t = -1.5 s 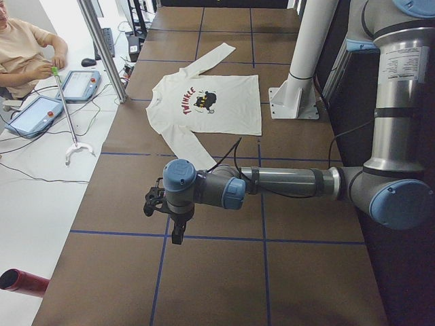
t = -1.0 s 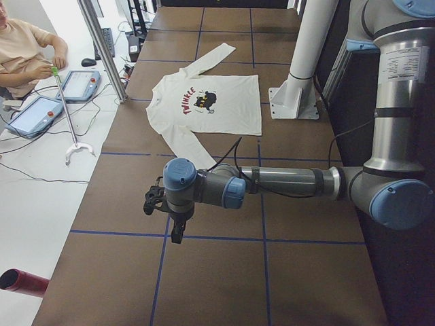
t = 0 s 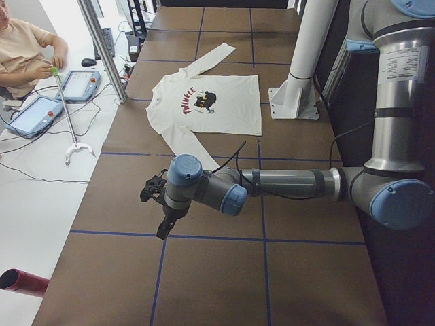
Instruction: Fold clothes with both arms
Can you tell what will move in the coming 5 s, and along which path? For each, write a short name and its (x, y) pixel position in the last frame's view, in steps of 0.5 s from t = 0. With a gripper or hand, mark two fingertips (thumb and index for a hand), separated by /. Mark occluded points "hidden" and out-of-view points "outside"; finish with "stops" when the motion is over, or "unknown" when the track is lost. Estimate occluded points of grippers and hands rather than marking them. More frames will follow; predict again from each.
hand on the left: (52, 67)/(55, 70) (53, 65)/(56, 69) (54, 64)/(57, 67) (56, 63)/(59, 65) (58, 61)/(63, 63) (59, 57)/(64, 60) (57, 51)/(62, 54) (56, 46)/(61, 50) stops
hand on the right: (54, 63)/(58, 68) (54, 62)/(59, 67) (55, 62)/(59, 66) (57, 60)/(61, 65) (61, 59)/(66, 63) (63, 58)/(68, 63) (63, 58)/(68, 63) stops
robot's right gripper: outside (209, 8)/(208, 3) (213, 32)/(214, 28) (220, 43)/(221, 39) (223, 45)/(223, 41) (223, 46)/(223, 42) (223, 46)/(223, 44) (222, 45)/(222, 45) (219, 41)/(219, 41) (207, 36)/(207, 36) (189, 27)/(189, 27)

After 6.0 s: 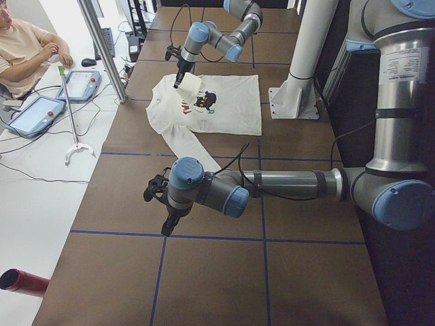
robot's left gripper: (169, 231)/(182, 210) (170, 233)/(183, 211) (161, 221)/(175, 201) (141, 183)/(161, 168) (177, 163)/(194, 151) (196, 174)/(211, 163) (208, 181)/(222, 172) (217, 183)/(232, 175) (221, 186)/(235, 178) (223, 180)/(224, 179) (209, 160)/(210, 160)
robot's right gripper: (176, 88)/(176, 87) (176, 100)/(177, 100) (170, 100)/(174, 91) (163, 72)/(168, 63) (171, 42)/(173, 35) (187, 27)/(187, 21) (195, 23)/(194, 17) (196, 22)/(196, 16) stops

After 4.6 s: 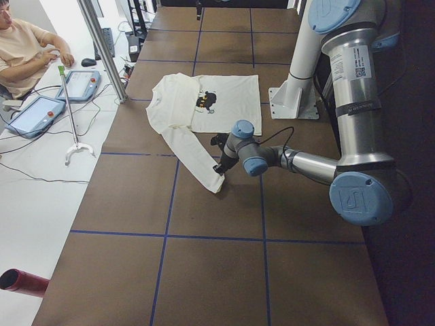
cream long-sleeve shirt: (200, 115) (200, 112) (201, 108) (202, 105) stops
hand on the left: (53, 52)/(58, 56) (53, 51)/(58, 56) (53, 51)/(58, 55) (53, 47)/(57, 51) (52, 45)/(56, 49) (47, 37)/(51, 41) (40, 25)/(43, 28) (40, 25)/(44, 28) (50, 40)/(55, 40) (56, 50)/(62, 50) (50, 46)/(55, 47)
robot's left gripper: (221, 174)/(221, 174) (200, 151)/(200, 151) (176, 111)/(176, 110) (165, 73)/(165, 73) (174, 62)/(174, 62) (183, 65)/(184, 65) (186, 60)/(190, 56) (176, 68)/(185, 60) (180, 84)/(191, 75) (198, 103)/(207, 92) (228, 119)/(231, 107)
robot's right gripper: (198, 21)/(198, 15) (199, 21)/(199, 15) (199, 22)/(199, 15) (198, 21)/(198, 15) (198, 20)/(198, 14) (198, 20)/(198, 14) (197, 21)/(197, 14) (196, 24)/(196, 18) (202, 34)/(204, 28) (222, 48)/(225, 43) (241, 57)/(245, 53)

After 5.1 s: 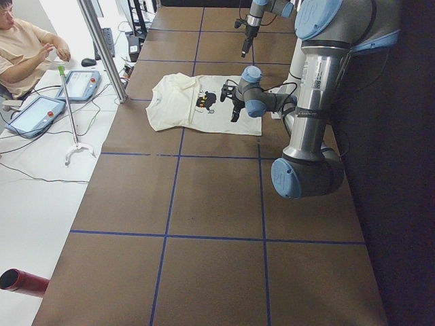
hand on the left: (49, 46)/(54, 47) (53, 50)/(58, 51) (57, 54)/(62, 56) (60, 58)/(66, 60) stops
robot's left gripper: (231, 121)/(234, 109) (253, 133)/(253, 124) (262, 136)/(261, 128) (263, 135)/(262, 128) (262, 135)/(261, 128) (262, 135)/(261, 128) (261, 136)/(259, 129) (258, 134)/(258, 132) (258, 133)/(258, 132) (256, 131)/(256, 130) (253, 127)/(253, 127)
robot's right gripper: (243, 57)/(246, 53) (246, 58)/(249, 54) (246, 58)/(249, 54) (246, 58)/(249, 54) (246, 58)/(249, 54) (246, 58)/(249, 54) (246, 58)/(249, 54) (246, 58)/(249, 54) (246, 58)/(249, 54) (245, 60)/(249, 56) (249, 68)/(252, 65)

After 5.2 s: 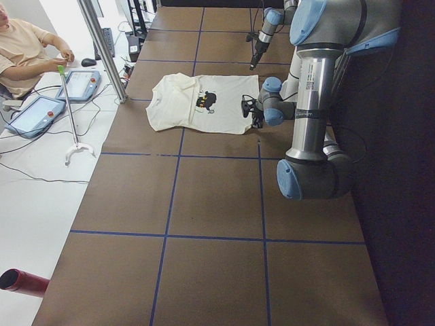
robot's left gripper: (253, 127)/(253, 127) (252, 127)/(251, 126) (251, 126)/(251, 126) (251, 126)/(251, 126) (259, 110)/(259, 109) (265, 87)/(265, 87) (228, 83)/(228, 82) (193, 87)/(193, 86) (178, 101)/(178, 101) (177, 110)/(178, 110) (183, 115)/(185, 110)
robot's right gripper: (251, 70)/(254, 68) (254, 75)/(256, 72) (255, 79)/(257, 76) (255, 77)/(255, 77) (260, 60)/(260, 60) (260, 39)/(261, 39) (237, 33)/(237, 33) (210, 38)/(210, 38) (196, 52)/(196, 51) (187, 63)/(187, 63) (186, 66)/(189, 64)

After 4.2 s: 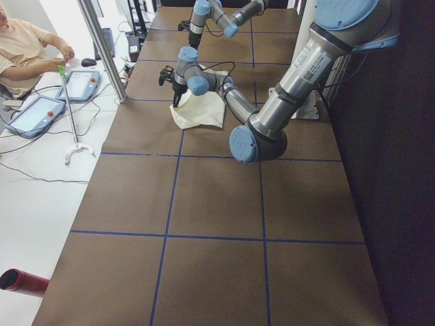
cream long-sleeve shirt: (200, 99) (200, 99) (200, 99) (200, 99) (200, 99) (200, 99) (197, 101) (186, 106) (178, 110) (174, 113) (172, 114)
robot's left gripper: (175, 107)/(175, 106) (182, 112)/(182, 111) (184, 117)/(189, 108) (201, 125)/(207, 113) (214, 128)/(218, 118) (216, 126)/(218, 123) (210, 126)/(210, 126) (173, 134)/(173, 134) (139, 124)/(139, 124) (128, 127)/(134, 121) (131, 131)/(142, 120)
robot's right gripper: (190, 59)/(190, 59) (187, 65)/(188, 64) (185, 64)/(190, 60) (186, 62)/(192, 56) (186, 62)/(192, 56) (186, 62)/(192, 56) (186, 62)/(192, 56) (185, 62)/(191, 56) (185, 61)/(190, 55) (185, 65)/(191, 60) (183, 80)/(188, 75)

